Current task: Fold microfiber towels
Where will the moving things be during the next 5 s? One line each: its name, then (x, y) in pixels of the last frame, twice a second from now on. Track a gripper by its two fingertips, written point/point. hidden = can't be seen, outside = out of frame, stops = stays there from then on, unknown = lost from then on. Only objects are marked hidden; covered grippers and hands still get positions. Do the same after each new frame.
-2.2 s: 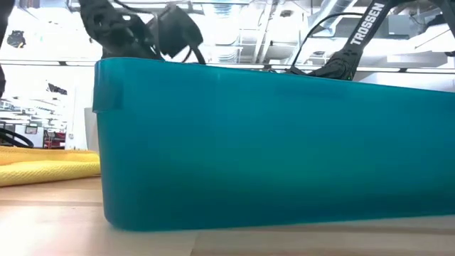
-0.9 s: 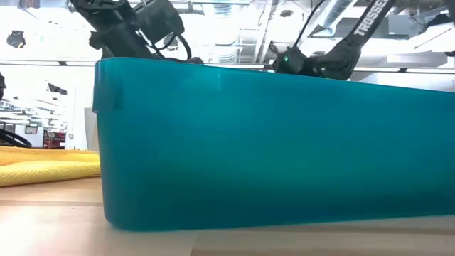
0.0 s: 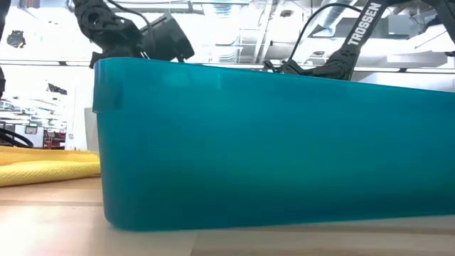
orange microfiber towel: hidden hidden hidden hidden hidden (269, 114) (304, 70) (366, 70) (331, 76) (291, 124) hidden
left gripper: (156, 153)/(178, 149) (156, 152)/(174, 149) (164, 156)/(174, 155) (174, 160)/(179, 160) (188, 153)/(193, 151) (256, 73)/(260, 70) (282, 26)/(284, 16) (338, 14)/(341, 6) (261, 41)/(270, 29) (214, 80)/(229, 71) (187, 103)/(214, 94)
right gripper: (274, 158)/(284, 159) (274, 158)/(284, 159) (274, 158)/(284, 159) (274, 158)/(284, 159) (274, 117)/(281, 119) (290, 66)/(294, 68) (307, 36)/(313, 39) (359, 11)/(370, 14) (331, 9)/(340, 12) (325, 9)/(334, 12) (325, 11)/(335, 14)

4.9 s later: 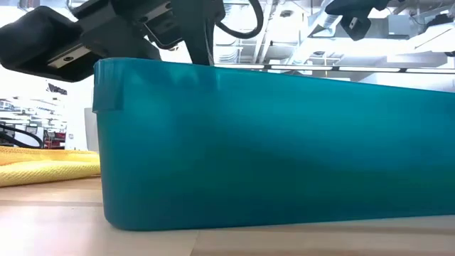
yellow microfiber towel: (48, 165) (48, 165) (48, 165) (48, 165) (48, 165) (48, 165) (48, 165) (47, 164) (40, 151) stops
left gripper: (196, 110)/(215, 105) (151, 73)/(211, 50) outside outside outside outside outside outside outside outside outside
right gripper: (325, 10)/(334, 13) (328, 14)/(336, 17) (324, 18)/(333, 20) (317, 25)/(326, 27) (308, 34)/(315, 36) (298, 43)/(304, 44) (296, 45)/(302, 46) (276, 26)/(282, 28) (191, 46)/(199, 48) (138, 89)/(153, 94) (102, 128)/(123, 134)

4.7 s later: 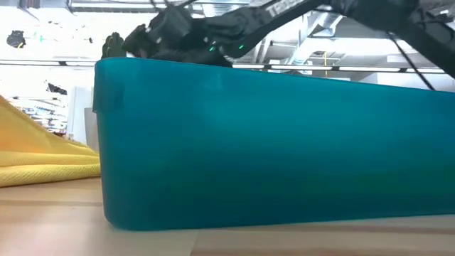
yellow microfiber towel: (39, 150) (39, 149) (41, 153) (106, 110) hidden hidden hidden hidden hidden (196, 151) (197, 154)
left gripper: outside outside outside outside outside outside (151, 65)/(156, 65) (148, 75)/(153, 75) (135, 106)/(140, 106) (129, 129)/(134, 129) (130, 142)/(135, 142)
right gripper: (117, 107)/(135, 112) (92, 142)/(114, 148) (91, 157)/(98, 159) (176, 55)/(182, 58) (212, 44)/(217, 47) (234, 55)/(239, 58) (257, 67)/(262, 69) (281, 91)/(286, 92) (275, 108)/(280, 110) (258, 127)/(263, 128) (250, 142)/(255, 143)

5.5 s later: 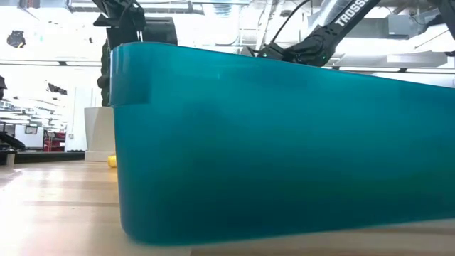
left gripper: (134, 153)/(139, 153) (135, 155)/(140, 155) (137, 157)/(143, 157) (139, 158)/(144, 158) (138, 158)/(145, 158) (137, 160)/(147, 158) (138, 160)/(148, 159) (139, 160)/(149, 159) (141, 160)/(149, 159) (143, 160)/(151, 158) (146, 159)/(154, 158)
right gripper: (245, 153)/(250, 154) (247, 153)/(252, 154) (246, 156)/(252, 157) (245, 158)/(252, 159) (248, 158)/(255, 159) (255, 159)/(263, 160) (258, 159)/(267, 160) (260, 158)/(268, 160) (262, 158)/(270, 159) (268, 158)/(277, 159) (274, 158)/(283, 159)

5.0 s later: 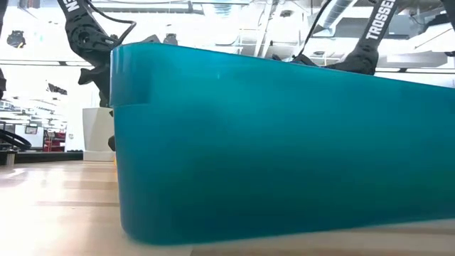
left gripper: (146, 159)/(154, 158) (151, 141)/(165, 137) (136, 147)/(156, 143) (139, 159)/(159, 156) (162, 158)/(180, 155) (142, 156)/(160, 153) (124, 159)/(142, 156) (128, 158)/(144, 155) (149, 132)/(166, 126) (181, 137)/(198, 132) (181, 157)/(197, 155)
right gripper: (274, 158)/(283, 159) (277, 149)/(289, 151) (274, 144)/(287, 147) (277, 148)/(290, 150) (286, 155)/(298, 157) (299, 158)/(309, 159) (299, 158)/(309, 159) (299, 153)/(309, 155) (299, 157)/(308, 158) (299, 153)/(307, 155) (300, 152)/(308, 155)

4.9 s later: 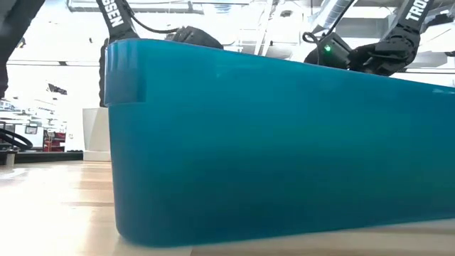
teal plastic bin: (280, 144) (280, 144) (280, 144) (277, 144) (274, 143) (269, 142) (263, 141) stops
left gripper: (181, 156)/(198, 154) (179, 159)/(193, 157) (178, 161)/(188, 159) (182, 155)/(191, 154) (185, 150)/(193, 149) (190, 148)/(197, 147) (195, 158)/(203, 157) (193, 160)/(203, 159) (190, 156)/(204, 154) (181, 136)/(199, 133) (167, 137)/(188, 133)
right gripper: (299, 153)/(307, 155) (304, 150)/(312, 153) (309, 148)/(318, 150) (312, 151)/(320, 153) (314, 155)/(323, 157) (316, 158)/(325, 159) (314, 155)/(323, 156) (299, 142)/(310, 144) (273, 143)/(285, 145) (270, 148)/(282, 150) (262, 148)/(274, 151)

